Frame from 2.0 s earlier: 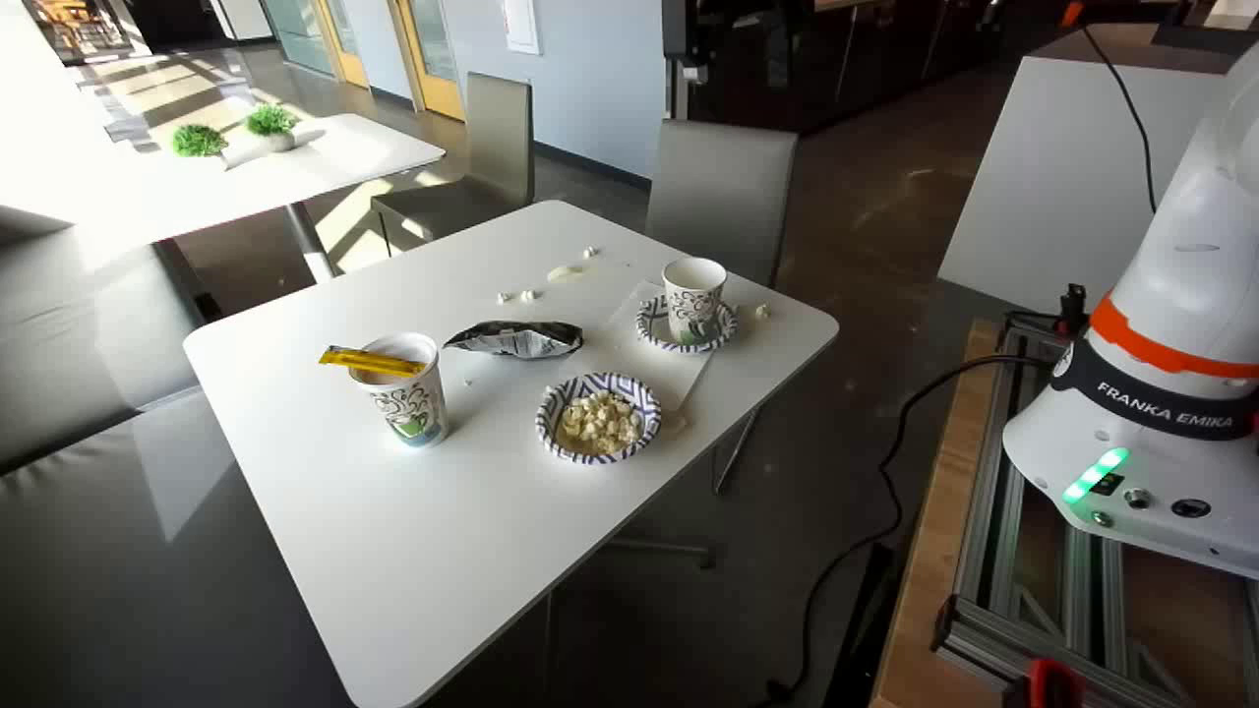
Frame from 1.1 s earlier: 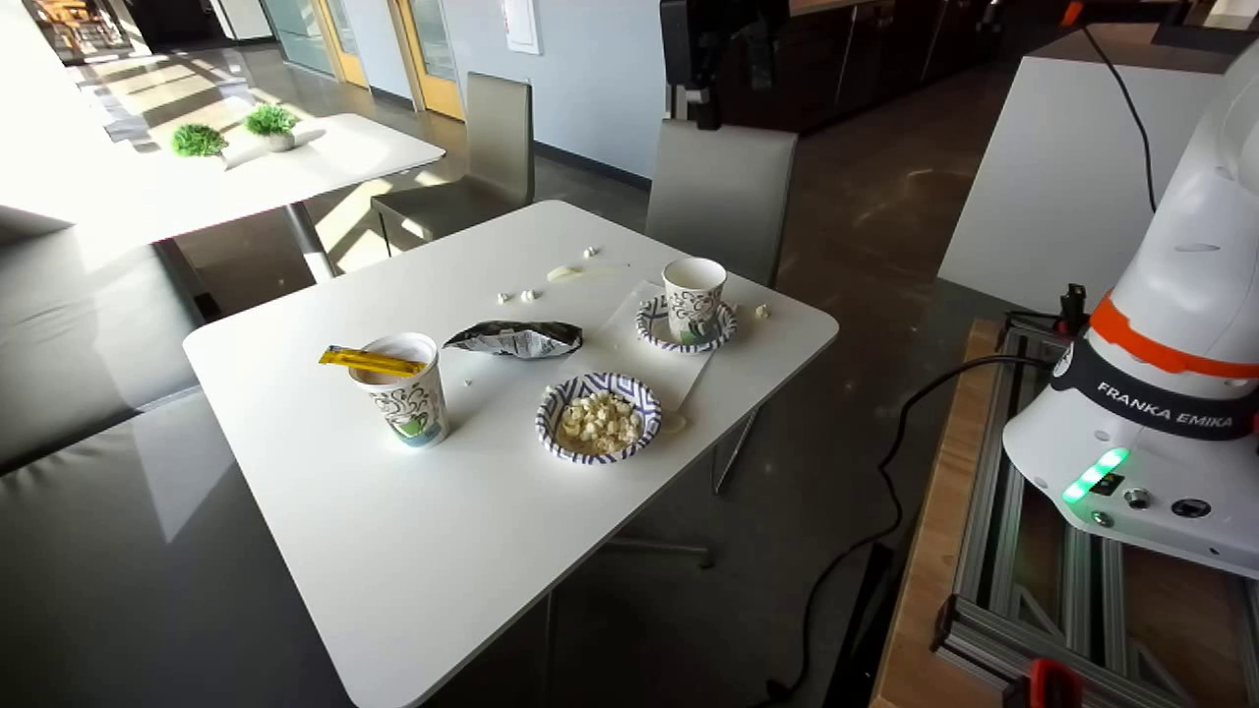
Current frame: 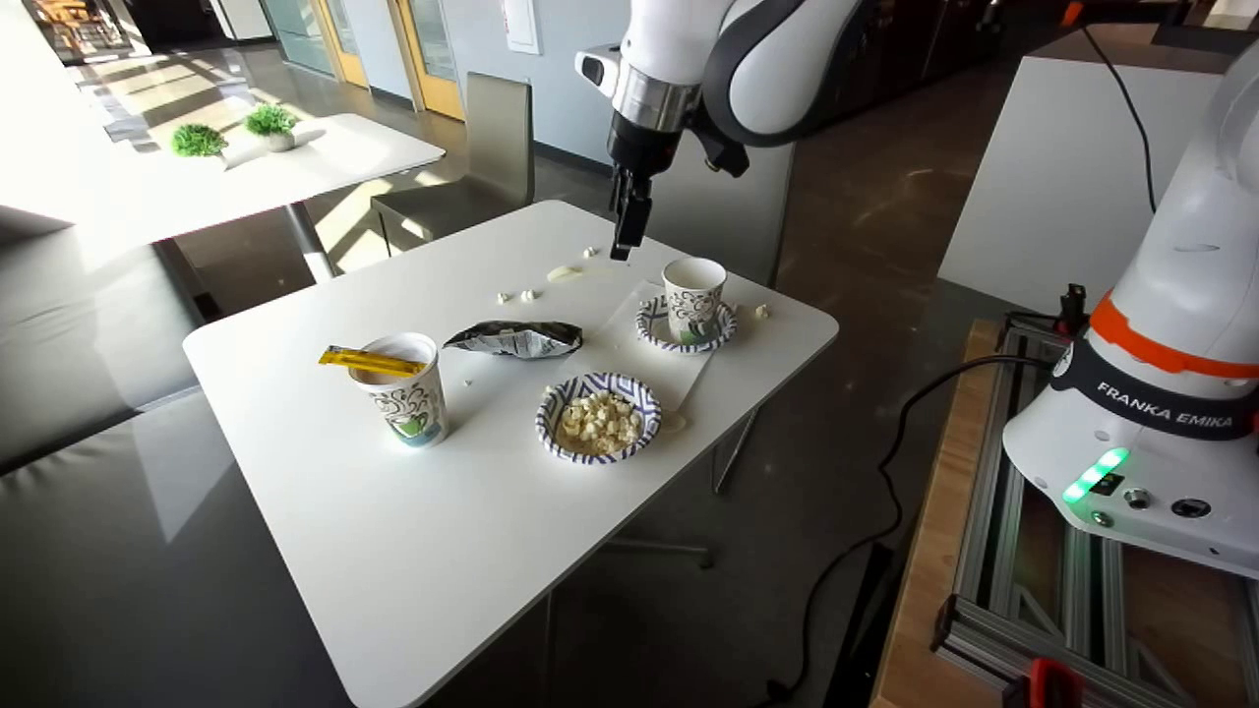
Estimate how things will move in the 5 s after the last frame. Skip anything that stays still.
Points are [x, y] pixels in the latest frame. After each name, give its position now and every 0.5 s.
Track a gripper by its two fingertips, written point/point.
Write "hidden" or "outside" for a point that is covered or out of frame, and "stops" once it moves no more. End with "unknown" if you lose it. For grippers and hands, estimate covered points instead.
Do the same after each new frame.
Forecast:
black and silver snack bag: [515, 340] [515, 340] [515, 340] [515, 340] [515, 340] [515, 340] [510, 336] [508, 336] [502, 314] [495, 290] [496, 260]
gripper: [614, 212]/[618, 257] [611, 227]/[619, 272] [609, 231]/[623, 277] [596, 272]/[615, 318] [571, 281]/[593, 328] [561, 304]/[581, 339] [560, 312]/[571, 329] [565, 325]/[565, 325] [541, 337]/[541, 338] [535, 312]/[535, 312] [554, 239]/[554, 240]

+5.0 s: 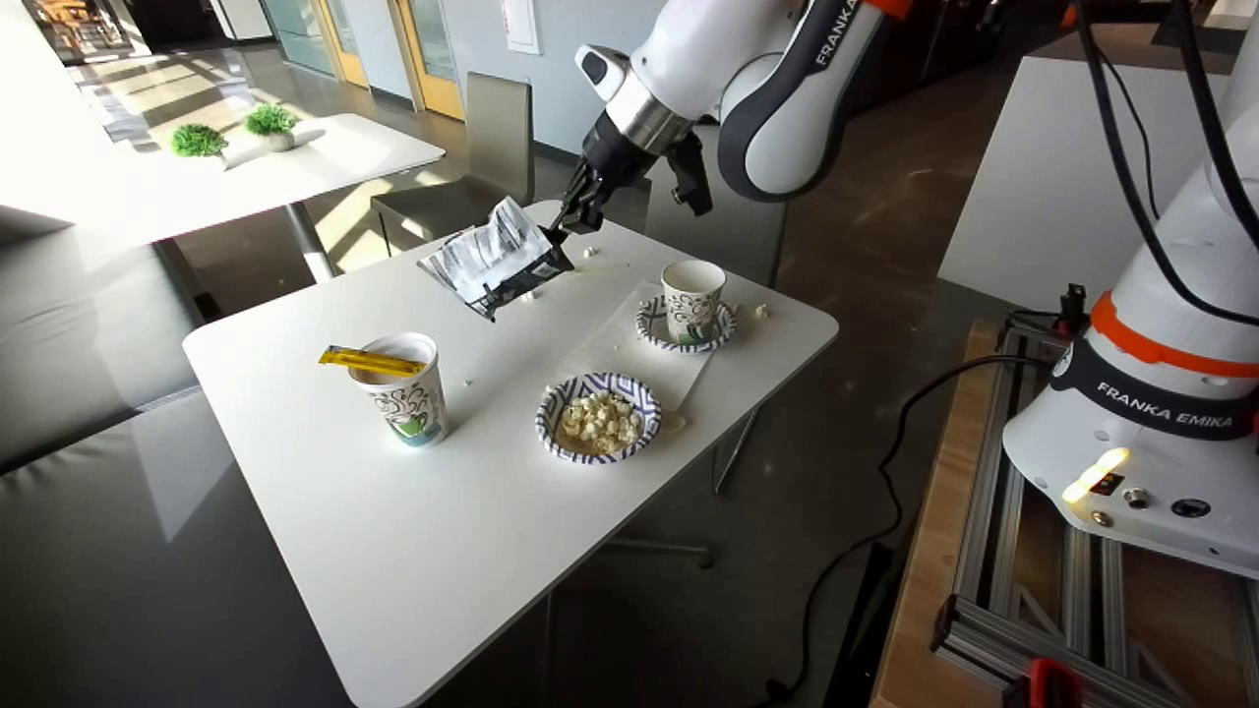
black and silver snack bag: [496, 260] [539, 297] [540, 316] [549, 281] [558, 246] [560, 223] [537, 245] [514, 268] [502, 290] [503, 308] [500, 317]
gripper: [554, 239]/[554, 240] [584, 293]/[584, 294] [590, 286]/[591, 286] [571, 231]/[571, 232] [579, 204]/[579, 204] [582, 168]/[583, 168] [535, 209]/[535, 209] [529, 230]/[530, 230] [534, 310]/[535, 311] [544, 305]/[546, 307] [538, 301]/[561, 326]

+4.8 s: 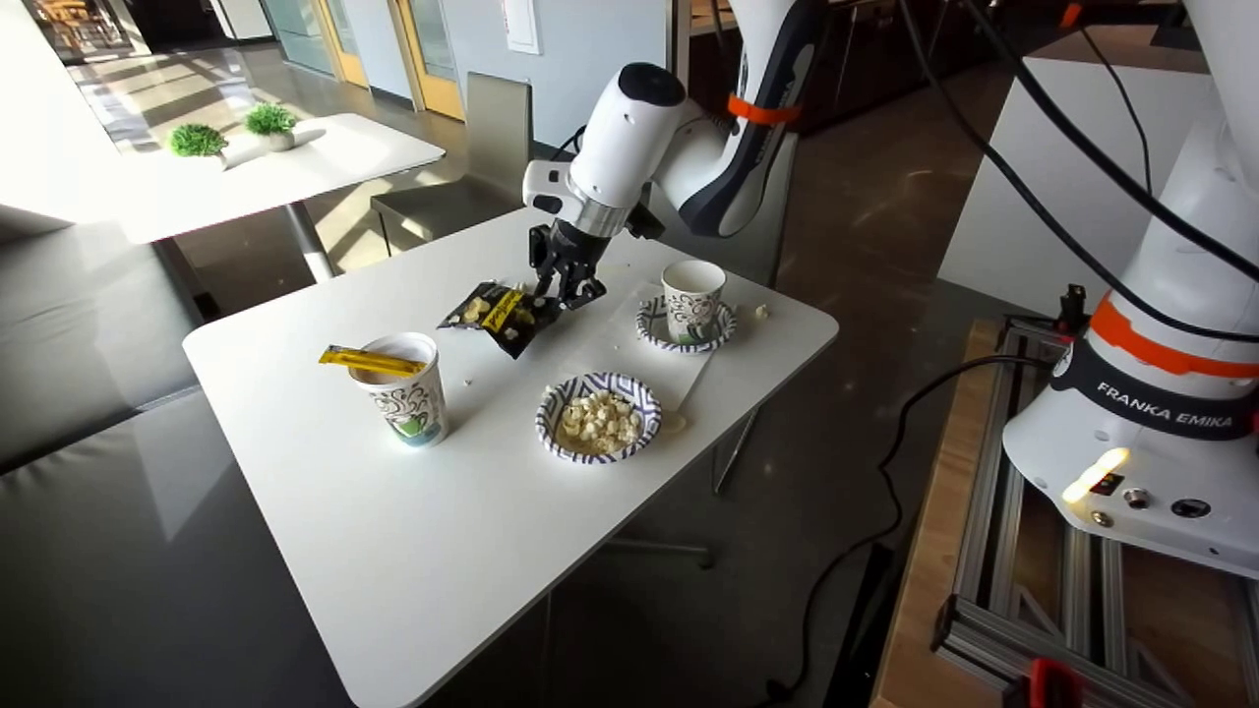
gripper: [539, 297]/[554, 313] [552, 312]/[575, 339] [563, 301]/[565, 303] [565, 322]/[566, 322] [564, 319]/[564, 319] [564, 319]/[564, 319] [561, 322]/[561, 322] [551, 313]/[551, 313] [553, 327]/[553, 327] [548, 332]/[548, 332] [543, 321]/[543, 322]

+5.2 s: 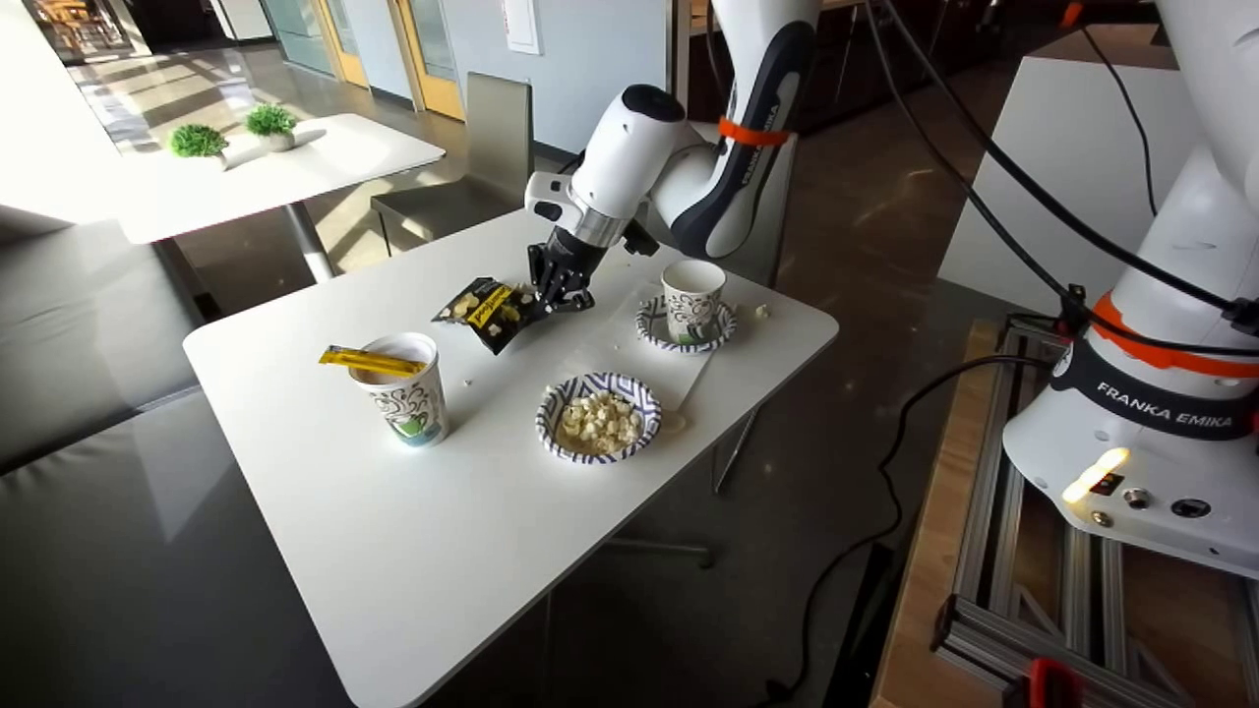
black and silver snack bag: [490, 313] [483, 308] [476, 303] [470, 299] [464, 295] [453, 292] stops
gripper: [539, 316]/[540, 316] [541, 310]/[541, 310] [527, 298]/[527, 299] [521, 293]/[521, 293] [517, 301]/[518, 301] [503, 285]/[504, 285] [497, 284]/[498, 284] [493, 279]/[500, 291] [489, 263]/[509, 303] [492, 270]/[507, 299] [514, 271]/[529, 298]

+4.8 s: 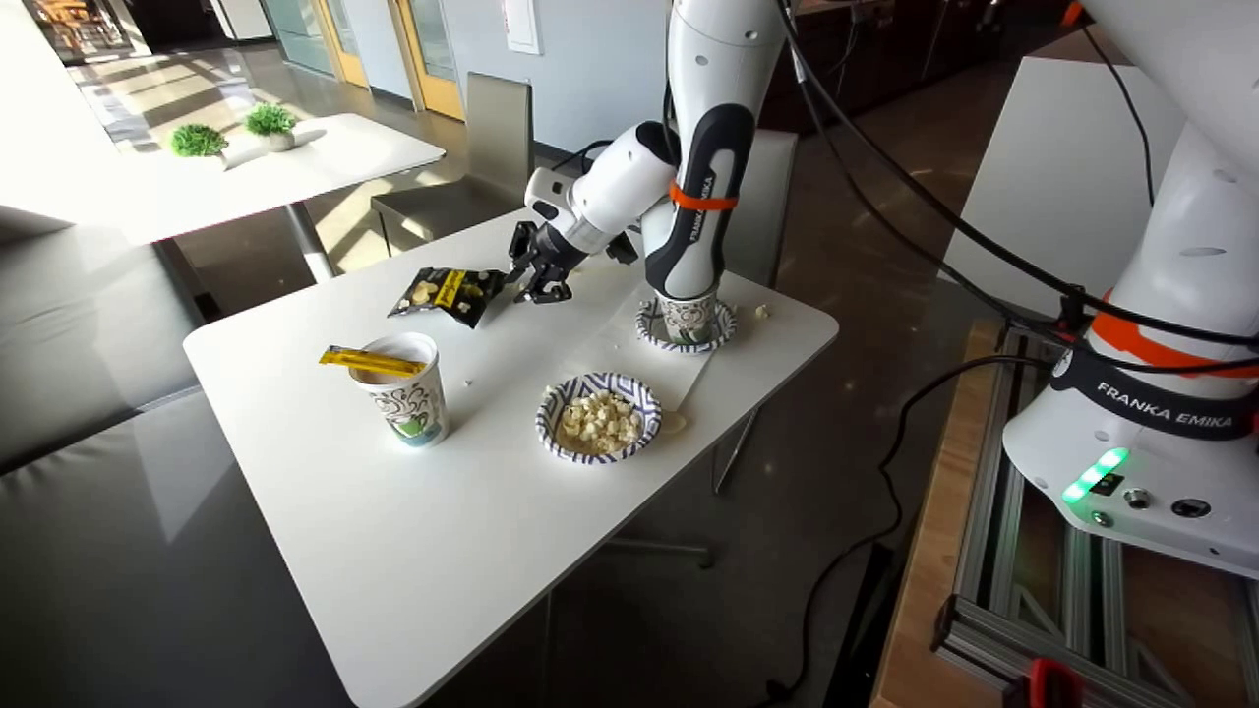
black and silver snack bag: [449, 295] [449, 295] [449, 295] [449, 295] [449, 295] [445, 294] [437, 289] [427, 293] [433, 301] [482, 304] [514, 310]
gripper: [508, 283]/[517, 301] [509, 234]/[535, 278] [497, 230]/[540, 271] [475, 222]/[521, 259] [471, 237]/[512, 271] [464, 267]/[498, 289] [476, 270]/[482, 274] [470, 282]/[470, 282] [477, 288]/[478, 289] [531, 306]/[532, 307] [568, 324]/[569, 324]

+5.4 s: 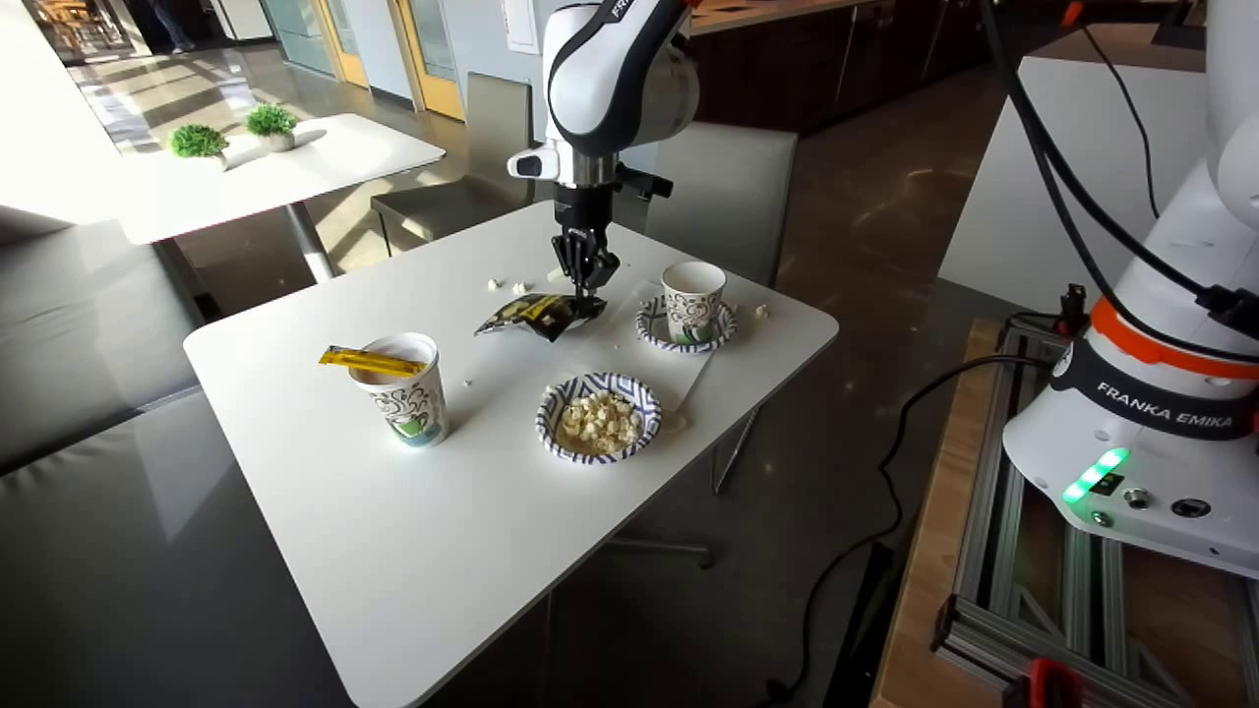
black and silver snack bag: [539, 315] [537, 305] [535, 294] [535, 255] [536, 247] [537, 272] [541, 293] [547, 308] stops
gripper: [585, 309]/[586, 309] [591, 301]/[591, 302] [552, 254]/[553, 254] [531, 172]/[531, 172] [541, 179]/[542, 180] [535, 205]/[535, 205] [548, 265]/[549, 266] [556, 293]/[557, 293] [562, 322]/[562, 322] [561, 324]/[561, 324] [555, 309]/[555, 309]

